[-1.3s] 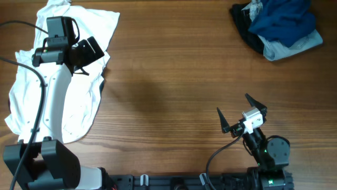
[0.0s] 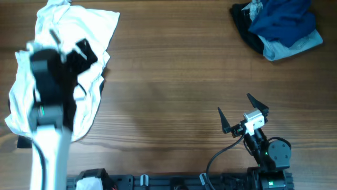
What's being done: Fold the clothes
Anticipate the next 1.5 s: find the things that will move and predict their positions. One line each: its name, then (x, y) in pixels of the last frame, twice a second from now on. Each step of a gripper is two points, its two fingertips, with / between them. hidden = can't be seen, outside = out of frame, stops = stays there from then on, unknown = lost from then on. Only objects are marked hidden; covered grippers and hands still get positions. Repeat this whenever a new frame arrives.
robot's left gripper: (60, 58)/(86, 43) (75, 102)/(98, 93) (74, 106)/(97, 97) (74, 106)/(97, 97)

